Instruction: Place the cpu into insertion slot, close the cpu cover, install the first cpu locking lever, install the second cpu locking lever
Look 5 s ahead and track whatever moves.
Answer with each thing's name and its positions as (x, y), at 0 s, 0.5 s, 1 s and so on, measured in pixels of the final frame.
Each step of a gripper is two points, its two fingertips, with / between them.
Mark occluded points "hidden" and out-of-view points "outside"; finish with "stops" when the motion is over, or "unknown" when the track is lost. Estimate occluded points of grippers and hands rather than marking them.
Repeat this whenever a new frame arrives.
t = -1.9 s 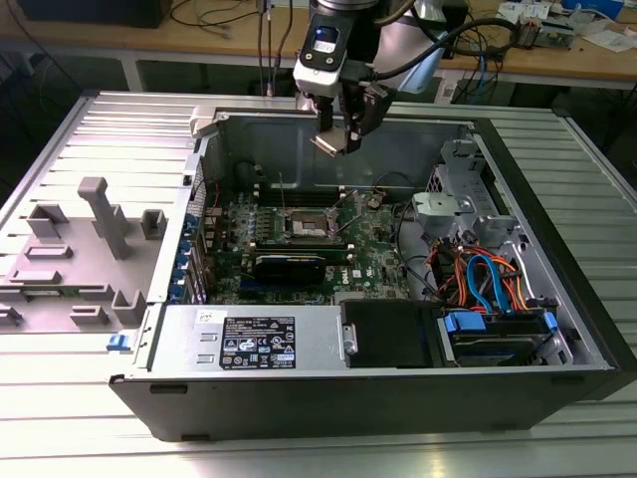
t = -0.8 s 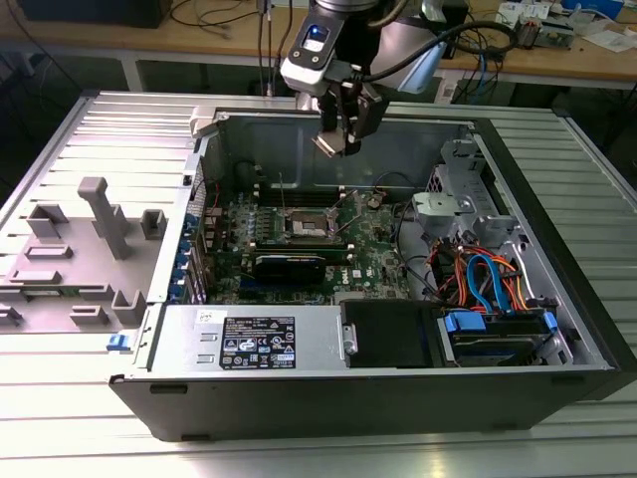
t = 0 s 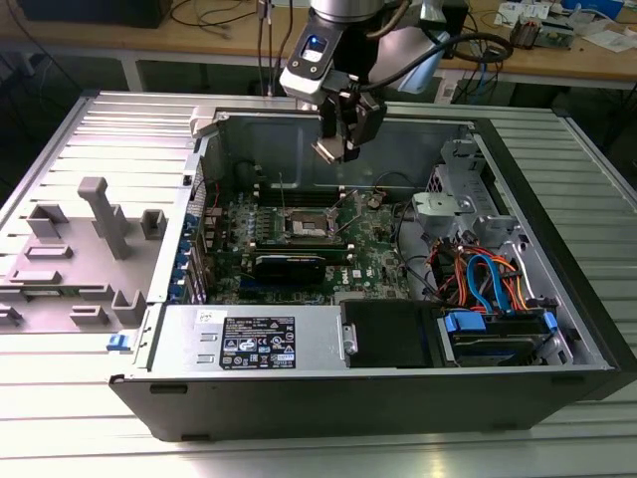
silver CPU chip: (330, 148) (330, 152) (330, 156) (330, 160) (330, 162) stops
gripper: (347, 159)/(330, 140) (345, 168)/(331, 148) (344, 172)/(332, 152) (344, 172)/(332, 152) (344, 172)/(332, 153) (343, 174)/(333, 154) stops

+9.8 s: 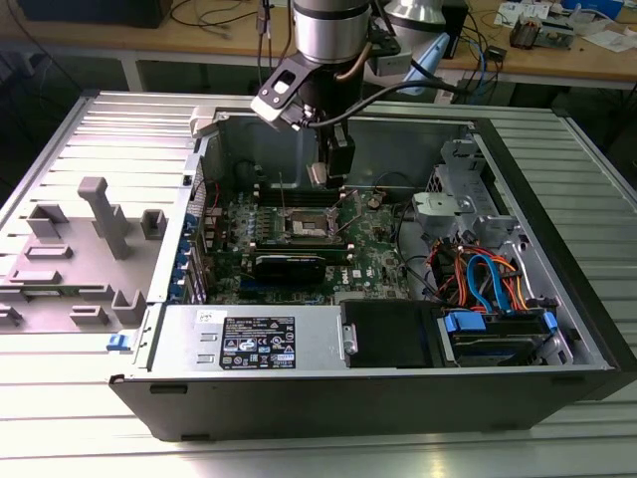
silver CPU chip: (321, 173) (320, 176) (319, 178) (318, 179) (316, 185) (314, 190) (312, 194) (311, 198) stops
gripper: (333, 185)/(326, 164) (331, 188)/(326, 167) (330, 192)/(325, 171) (330, 192)/(325, 171) (327, 199)/(324, 178) (320, 203)/(317, 182) (318, 208)/(317, 187) stops

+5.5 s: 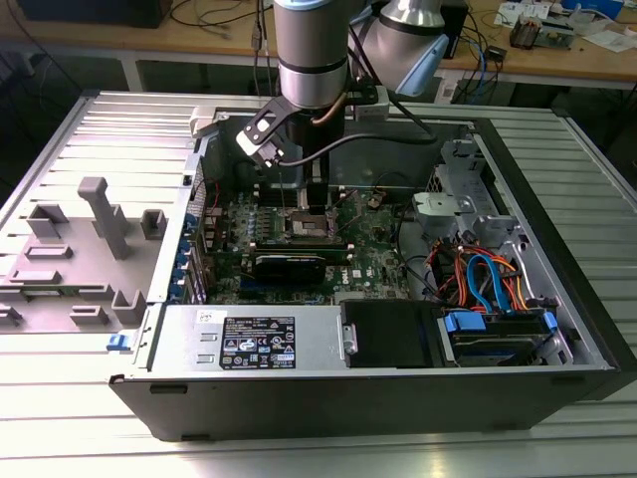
silver CPU chip: (310, 200) (309, 203) (309, 206) (309, 209) (308, 212) (308, 216) (308, 220) stops
gripper: (317, 212)/(316, 190) (317, 211)/(316, 190) (317, 214)/(316, 193) (315, 221)/(314, 200) (313, 224)/(312, 203) (312, 229)/(311, 209) (311, 233)/(310, 212) stops

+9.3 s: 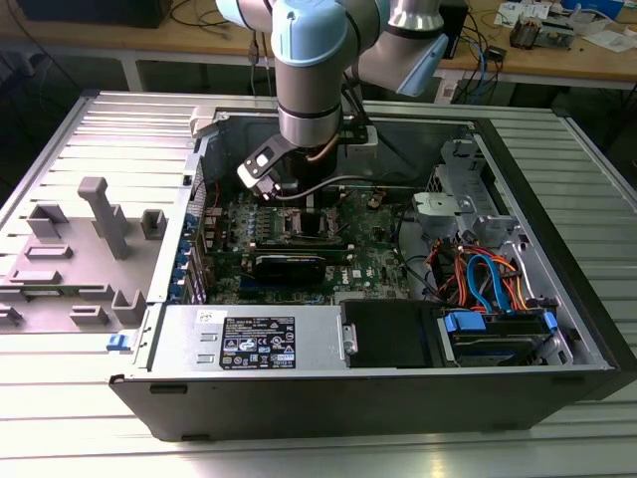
gripper: (310, 236)/(310, 216) (310, 238)/(310, 213) (310, 239)/(310, 212) (310, 237)/(310, 210) (311, 234)/(310, 210) (311, 231)/(311, 216) (311, 231)/(311, 216) (311, 228)/(311, 213) (311, 220)/(311, 215) stops

